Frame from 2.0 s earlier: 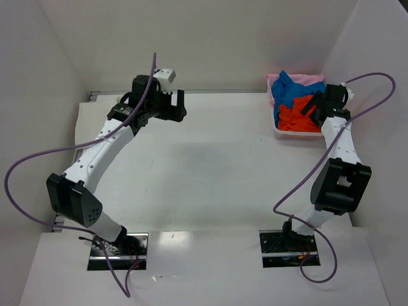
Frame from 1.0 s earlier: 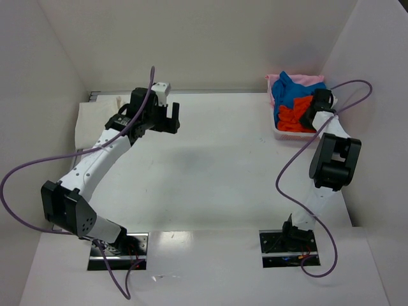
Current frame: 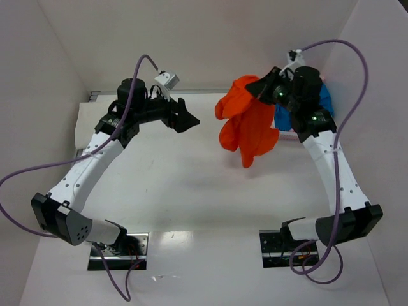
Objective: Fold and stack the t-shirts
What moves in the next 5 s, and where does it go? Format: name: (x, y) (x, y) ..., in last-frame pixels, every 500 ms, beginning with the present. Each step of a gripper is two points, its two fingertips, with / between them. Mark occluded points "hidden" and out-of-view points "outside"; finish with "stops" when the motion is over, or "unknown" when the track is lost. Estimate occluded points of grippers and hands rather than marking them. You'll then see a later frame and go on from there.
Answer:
orange t-shirt: (248, 119) (217, 124) (217, 116) (207, 116) (193, 117) (178, 127) (164, 135) (158, 135) (157, 128) (154, 122) (152, 124)
robot's left gripper: (186, 109)/(199, 121) (192, 114)/(203, 124) (194, 117)/(206, 126) (188, 112)/(188, 112) (165, 95)/(165, 95) (148, 97)/(148, 97) (155, 92)/(155, 92) (158, 98)/(158, 98) (156, 94)/(156, 94) (150, 88)/(150, 88) (148, 87)/(148, 87)
robot's right gripper: (248, 86)/(248, 86) (218, 98)/(218, 98) (212, 89)/(212, 89) (223, 92)/(223, 92) (227, 86)/(227, 87) (241, 77)/(241, 77) (210, 110)/(224, 113) (196, 134)/(198, 135) (171, 146)/(184, 146) (172, 140)/(179, 140) (167, 139)/(177, 139)

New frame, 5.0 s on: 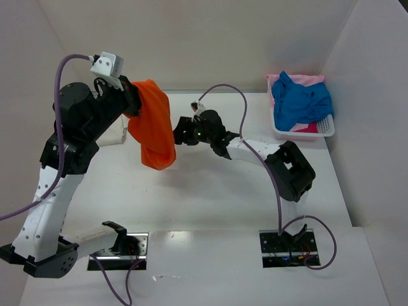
orange t-shirt: (152, 124) (155, 124) (151, 123) (151, 125) (149, 128) (158, 124) (167, 120) (176, 115) (184, 111) (192, 121) (187, 144)
robot's left gripper: (148, 87)/(148, 87) (145, 85)/(145, 85) (143, 85)/(143, 85) (148, 84)/(148, 84) (149, 86)/(149, 86) (139, 85)/(139, 85) (132, 96)/(132, 96) (123, 103)/(123, 103) (124, 93)/(124, 93) (142, 102)/(142, 102) (154, 109)/(154, 109)
robot's right gripper: (167, 139)/(177, 140) (171, 141)/(171, 141) (166, 132)/(178, 132) (163, 152)/(173, 154) (156, 160)/(156, 160) (169, 142)/(169, 142) (220, 123)/(220, 123) (245, 114)/(245, 114) (266, 92)/(266, 92) (269, 119)/(269, 119) (257, 172)/(257, 172)

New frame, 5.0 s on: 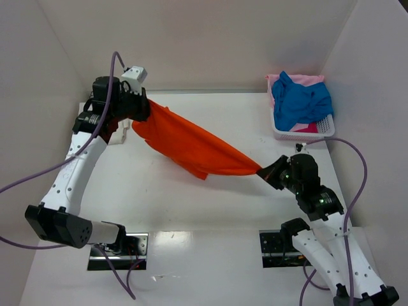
orange t-shirt: (187, 144) (188, 146) (203, 169) (204, 178) (204, 178) (204, 178) (204, 178) (204, 178) (202, 177) (188, 165) (180, 156)
robot's left gripper: (154, 109)/(154, 109) (155, 114)/(155, 114) (176, 139)/(186, 147) (170, 144)/(185, 151) (168, 168)/(184, 168) (173, 171)/(188, 168) (167, 168)/(181, 161) (165, 170)/(179, 163) (171, 168)/(171, 168) (149, 134)/(149, 134) (133, 112)/(133, 112)
robot's right gripper: (258, 172)/(258, 172) (255, 174)/(255, 174) (254, 178)/(254, 178) (255, 177)/(255, 177) (254, 176)/(254, 176) (254, 176)/(254, 176) (254, 176)/(254, 176) (254, 176)/(254, 176) (254, 176)/(254, 176) (254, 176)/(254, 176) (254, 159)/(254, 159)

